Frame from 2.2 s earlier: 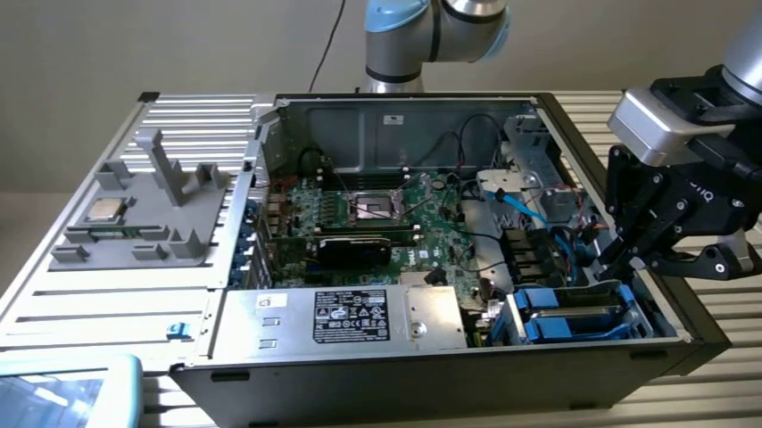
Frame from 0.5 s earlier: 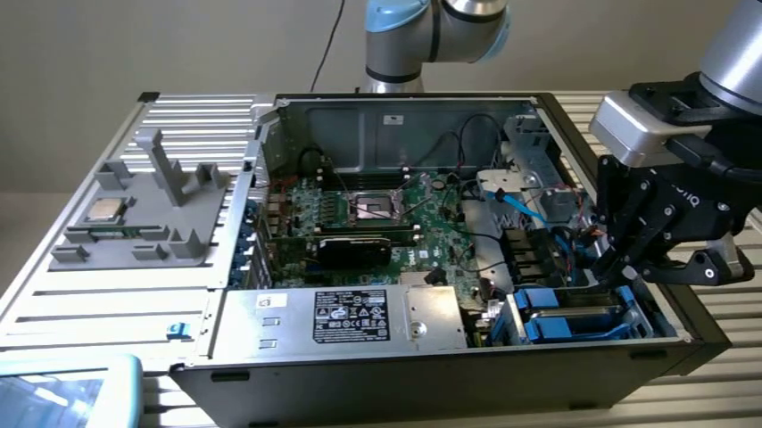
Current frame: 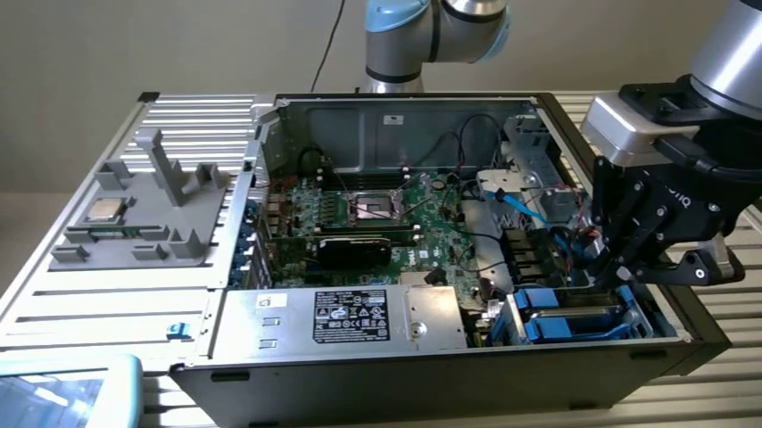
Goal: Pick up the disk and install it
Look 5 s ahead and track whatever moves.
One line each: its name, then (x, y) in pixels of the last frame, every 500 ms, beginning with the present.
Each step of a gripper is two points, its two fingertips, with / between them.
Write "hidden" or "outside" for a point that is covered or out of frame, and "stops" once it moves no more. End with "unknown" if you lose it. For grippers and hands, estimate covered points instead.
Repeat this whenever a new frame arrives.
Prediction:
gripper: (605, 272)/(609, 278) (602, 274)/(606, 280) (599, 274)/(602, 279) (598, 273)/(602, 279) (596, 271)/(600, 277) (596, 273)/(600, 279) (594, 274)/(597, 280) stops

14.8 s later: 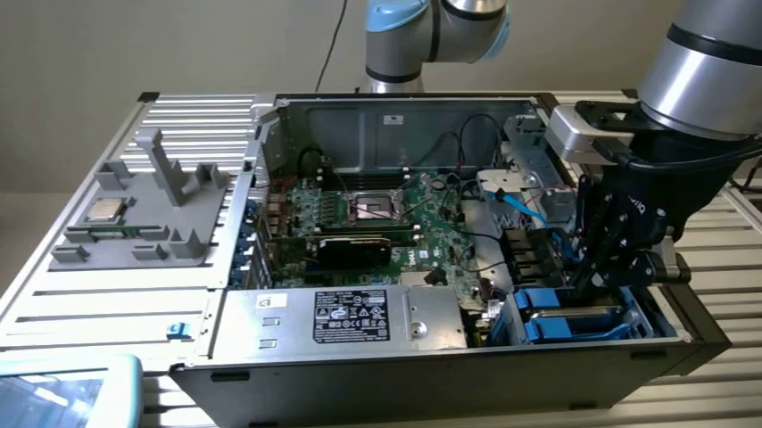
gripper: (586, 283)/(589, 289) (587, 282)/(590, 288) (591, 269)/(601, 286) (602, 258)/(613, 276) (608, 244)/(621, 261) (606, 236)/(619, 251) (606, 235)/(619, 251) (606, 235)/(619, 251) (606, 235)/(619, 251) (595, 236)/(607, 252) (587, 233)/(599, 249)

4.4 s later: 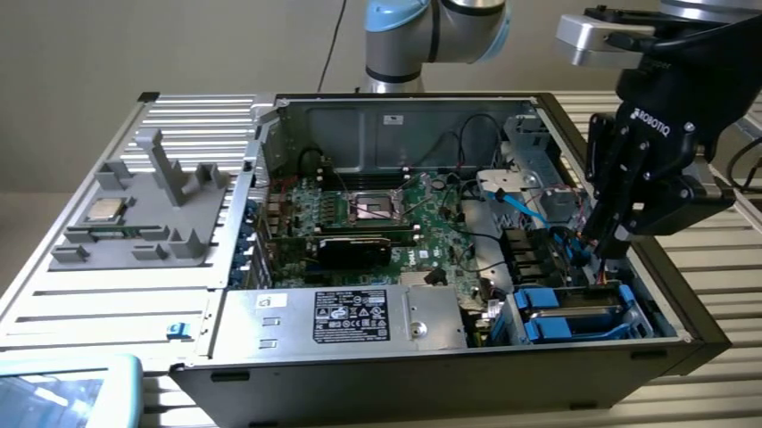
gripper: (599, 236)/(611, 252) (588, 235)/(600, 251) (585, 234)/(595, 251) (581, 238)/(591, 255) (576, 240)/(586, 257) (575, 241)/(585, 258) (571, 242)/(580, 259) (570, 244)/(580, 262) (570, 245)/(580, 263) (570, 247)/(577, 260) (571, 250)/(574, 255)

